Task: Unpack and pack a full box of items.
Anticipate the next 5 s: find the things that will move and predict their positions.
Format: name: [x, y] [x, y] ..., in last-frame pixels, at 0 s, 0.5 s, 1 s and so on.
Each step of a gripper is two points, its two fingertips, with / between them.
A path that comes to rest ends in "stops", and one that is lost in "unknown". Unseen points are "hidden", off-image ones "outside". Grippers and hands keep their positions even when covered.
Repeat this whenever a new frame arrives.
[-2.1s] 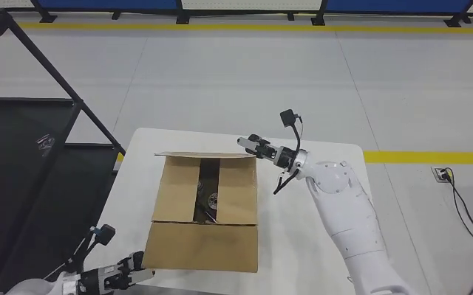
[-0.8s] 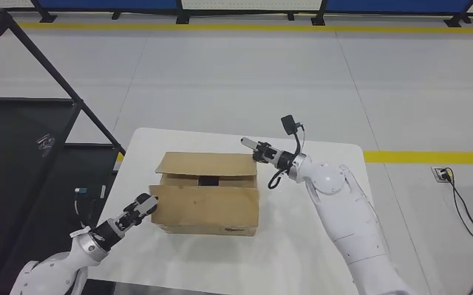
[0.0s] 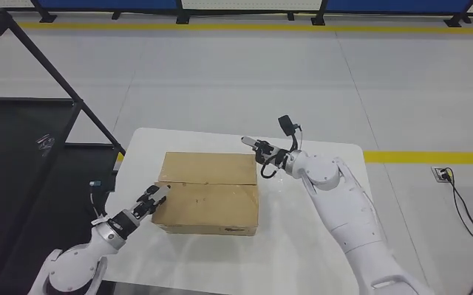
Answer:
robot's left gripper: [160, 191]/[168, 186] [165, 183]/[175, 176] [166, 177]/[168, 166] [167, 177]/[172, 164] [165, 178]/[171, 164] [166, 178]/[175, 167] [166, 178]/[175, 167] [167, 178]/[176, 166] [171, 178]/[179, 166] [170, 180]/[178, 167] [167, 181]/[176, 169]
robot's right gripper: [242, 138]/[259, 155] [247, 138]/[261, 156] [243, 141]/[258, 158] [237, 146]/[253, 160] [257, 159]/[278, 159] [259, 162]/[280, 162] [264, 187]/[297, 173] [266, 192]/[301, 174] [261, 203]/[292, 181] [254, 196]/[285, 177] [259, 183]/[294, 172]

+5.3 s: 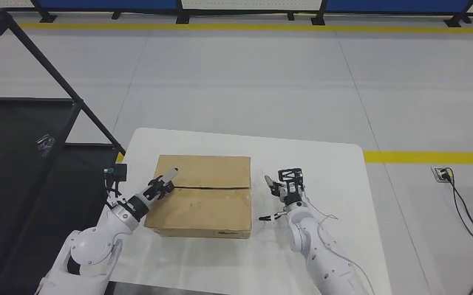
robot's left gripper: [167, 181]/[176, 169] [166, 181]/[174, 169] [166, 183]/[174, 171] [166, 182]/[173, 172] [167, 181]/[172, 170] [172, 182]/[178, 172] [173, 182]/[178, 171] [175, 182]/[181, 171] [175, 183]/[181, 173] [170, 184]/[172, 174] [161, 185]/[158, 174]
robot's right gripper: [263, 177]/[299, 172] [270, 168]/[303, 172] [277, 164]/[310, 171] [284, 172]/[316, 176] [286, 176]/[319, 179] [295, 176]/[333, 184] [300, 174]/[340, 186] [299, 172]/[342, 184] [295, 173]/[342, 183] [278, 173]/[331, 178] [252, 174]/[313, 174]

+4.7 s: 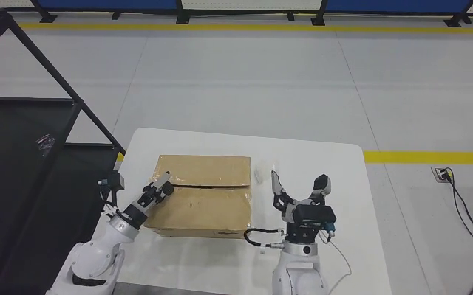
robot's left gripper: [167, 184]/[167, 173] [157, 187]/[152, 176] [155, 194]/[151, 189] [136, 198]/[118, 194] [153, 197]/[138, 191] [160, 195]/[155, 181] [160, 195]/[152, 185] [148, 196]/[135, 190] [147, 200]/[132, 193] [142, 203]/[122, 198] [140, 204]/[118, 199]
robot's right gripper: [269, 173]/[326, 177] [237, 175]/[299, 172] [224, 181]/[284, 171] [210, 209]/[257, 178] [203, 219]/[243, 182] [198, 218]/[235, 182] [195, 223]/[231, 184] [221, 227]/[256, 187] [210, 225]/[248, 185] [208, 222]/[238, 189] [210, 203]/[228, 175]

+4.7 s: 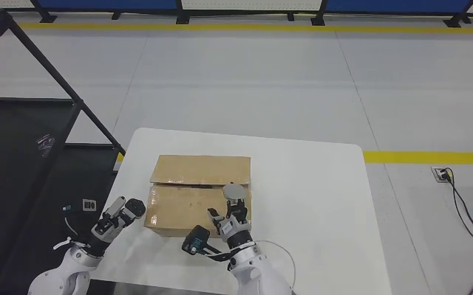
robot's left gripper: [141, 203]/[120, 198] [139, 203]/[117, 199] [139, 205]/[115, 200] [137, 205]/[113, 200] [137, 205]/[114, 201] [142, 207]/[120, 205] [141, 216]/[122, 216] [140, 205]/[121, 204] [148, 206]/[130, 204] [146, 207]/[128, 203] [144, 225]/[133, 224]
robot's right gripper: [208, 212]/[233, 183] [213, 202]/[228, 174] [213, 196]/[229, 171] [211, 196]/[238, 171] [211, 206]/[250, 173] [212, 202]/[251, 170] [209, 203]/[244, 173] [209, 181]/[233, 162] [203, 149]/[227, 148] [207, 140]/[234, 140] [224, 158]/[248, 155]

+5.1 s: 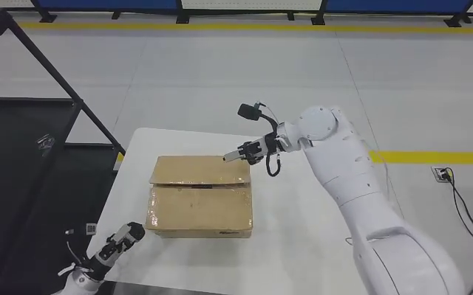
cardboard box: [201, 197] [203, 194] [205, 191] stops
robot's left gripper: [140, 226]/[127, 226] [152, 229]/[143, 232] [145, 214]/[132, 210] [149, 222]/[138, 224] [158, 219]/[152, 222] [155, 211]/[147, 210] [161, 213]/[154, 213] [162, 214]/[156, 219] [128, 207]/[106, 207] [146, 208]/[133, 212] [158, 214]/[150, 221]
robot's right gripper: [224, 159]/[248, 156] [218, 163]/[242, 160] [215, 164]/[240, 164] [220, 160]/[244, 161] [223, 167]/[249, 167] [219, 177]/[245, 178] [219, 174]/[245, 172] [214, 172]/[241, 164] [199, 144]/[216, 145] [208, 165]/[232, 151] [224, 177]/[251, 161]

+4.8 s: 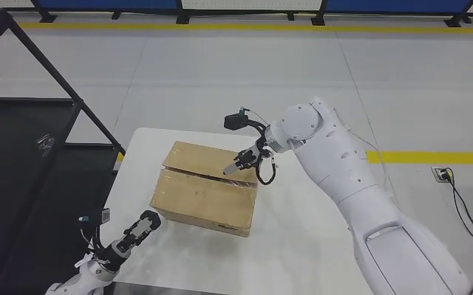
robot's left gripper: [156, 214]/[148, 220] [161, 215]/[152, 223] [161, 215]/[152, 222] [160, 214]/[150, 221] [161, 214]/[151, 220] [160, 208]/[148, 213] [146, 183]/[127, 182] [159, 177]/[145, 169] [160, 176]/[151, 165] [163, 177]/[156, 164] [164, 177]/[157, 165]
robot's right gripper: [224, 174]/[250, 159] [229, 182]/[246, 170] [230, 188]/[243, 178] [237, 184]/[238, 184] [229, 182]/[229, 182] [231, 182]/[231, 182] [231, 183]/[232, 183] [231, 184]/[231, 183] [232, 185]/[232, 184] [231, 185]/[231, 185] [230, 183]/[235, 177]

